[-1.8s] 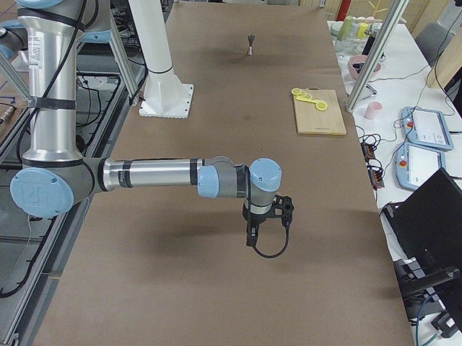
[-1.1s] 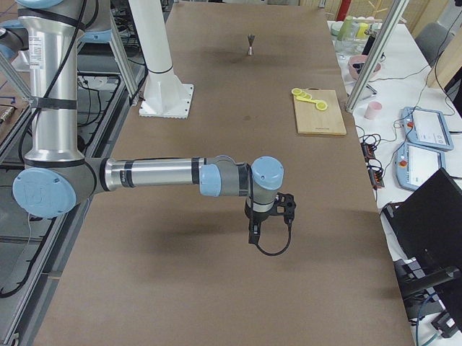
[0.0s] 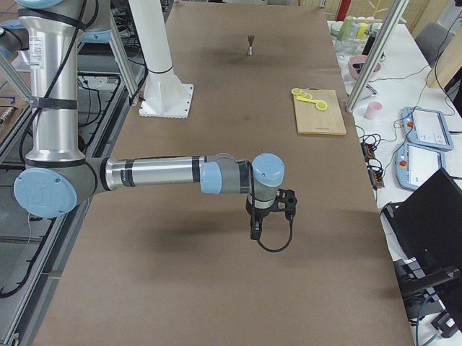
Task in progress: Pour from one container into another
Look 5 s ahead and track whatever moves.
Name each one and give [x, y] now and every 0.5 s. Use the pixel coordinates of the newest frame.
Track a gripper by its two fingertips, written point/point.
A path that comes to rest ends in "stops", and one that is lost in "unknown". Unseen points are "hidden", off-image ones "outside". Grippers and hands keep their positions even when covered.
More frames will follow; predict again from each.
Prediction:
robot's left gripper: outside/[264, 3] outside/[264, 3] outside/[264, 3] outside/[264, 2] outside/[266, 2] outside/[268, 1] outside [268, 1]/[267, 6] [266, 5]/[266, 12] [265, 11]/[264, 18] [263, 14]/[262, 21]
robot's right gripper: [254, 212]/[254, 236] [255, 210]/[255, 235] [256, 209]/[256, 233] [260, 203]/[262, 227] [262, 200]/[266, 223] [260, 204]/[267, 227] [260, 216]/[271, 237] [253, 213]/[268, 232] [260, 197]/[277, 211] [266, 189]/[282, 203] [266, 194]/[282, 207]

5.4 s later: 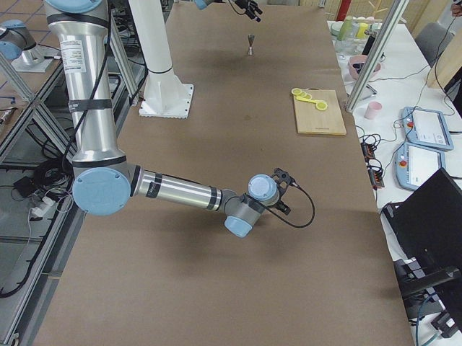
robot's left gripper: [263, 16]/[261, 23] [261, 21]/[259, 28] [259, 28]/[257, 34] [258, 35]/[256, 41] [258, 40]/[257, 46] [258, 43]/[257, 49] [257, 44]/[255, 50] stops
robot's right gripper: [266, 196]/[283, 210] [267, 194]/[283, 207] [267, 193]/[283, 207] [268, 194]/[284, 207] [267, 194]/[282, 208] [268, 193]/[283, 206] [269, 193]/[283, 205] [271, 194]/[282, 204] [272, 195]/[282, 204] [274, 195]/[283, 203] [274, 191]/[283, 198]

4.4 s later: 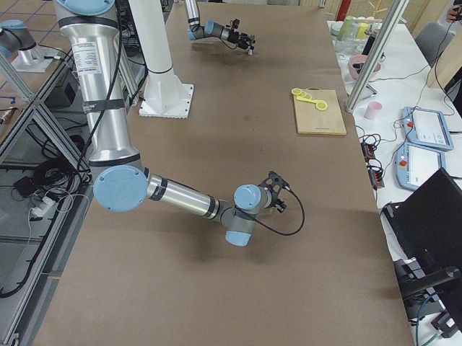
steel jigger: [250, 45] [250, 45] [250, 45] [250, 44] [250, 43] [249, 36] [248, 32] [246, 34] [245, 35] hidden hidden
small clear glass cup: [276, 202] hidden hidden hidden hidden hidden hidden [289, 138] [284, 130] [278, 121] [273, 111]
robot's left gripper: [256, 44]/[255, 50] [257, 46]/[256, 50] [256, 48]/[256, 49] [256, 48]/[256, 49] [256, 46]/[256, 48] [256, 40]/[255, 41] [254, 35]/[253, 37] [251, 39]/[250, 40] [250, 40]/[249, 41] [247, 44]/[245, 46] [247, 54]/[245, 56]
robot's right gripper: [274, 196]/[282, 203] [274, 193]/[283, 200] [276, 183]/[286, 190] [285, 165]/[295, 173] [289, 156]/[299, 163] [290, 147]/[301, 153] [290, 140]/[300, 145] [286, 132]/[296, 137] [281, 125]/[292, 130] [278, 120]/[288, 125] [269, 109]/[279, 113]

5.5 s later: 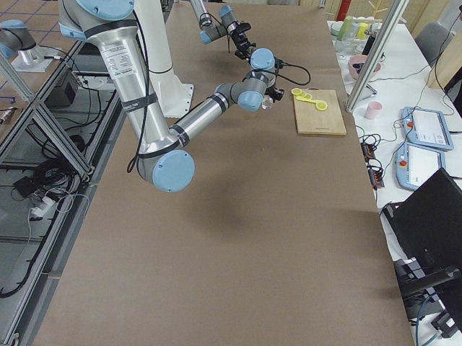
small clear glass cup: [267, 102] [264, 100] [262, 100] [262, 99] [263, 97] [265, 94] [266, 91] [265, 90] stops
robot's left gripper: [255, 64]/[252, 66] [270, 75]/[266, 76] [278, 82]/[274, 82] [279, 87]/[275, 88] [273, 94]/[269, 95] [268, 101]/[264, 101] stops
robot's right gripper: [263, 99]/[274, 102] [259, 96]/[269, 98] [257, 97]/[268, 99] [258, 97]/[268, 100] [261, 93]/[271, 95] [261, 92]/[272, 94] [260, 90]/[270, 92] stops

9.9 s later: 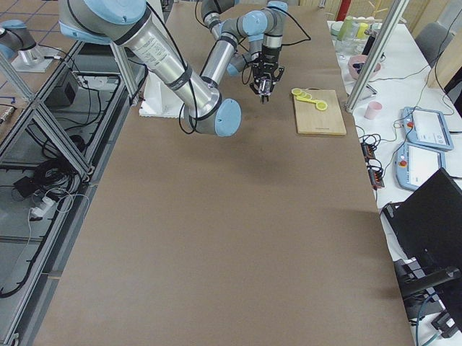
steel jigger: [263, 94] hidden hidden hidden [258, 72] [254, 61] [251, 48] [247, 35] [248, 34] stops
small clear glass cup: [265, 86] [267, 92] [268, 104] [267, 128] [265, 152] [264, 170] [262, 188] [261, 205] [262, 208] stops
robot's left gripper: [268, 103]/[264, 104] [268, 103]/[264, 103] [268, 101]/[264, 101] [266, 94]/[262, 95] [263, 82]/[259, 83] [258, 66]/[255, 67] [250, 50]/[247, 52] [252, 39]/[249, 40] [255, 35]/[254, 37] [257, 38]/[256, 40] [257, 40]/[256, 41]
robot's right gripper: [259, 89]/[269, 90] [263, 92]/[274, 93] [263, 102]/[274, 103] [262, 122]/[274, 125] [262, 150]/[273, 153] [262, 177]/[273, 181] [258, 196]/[269, 201] [259, 200]/[270, 206] stops

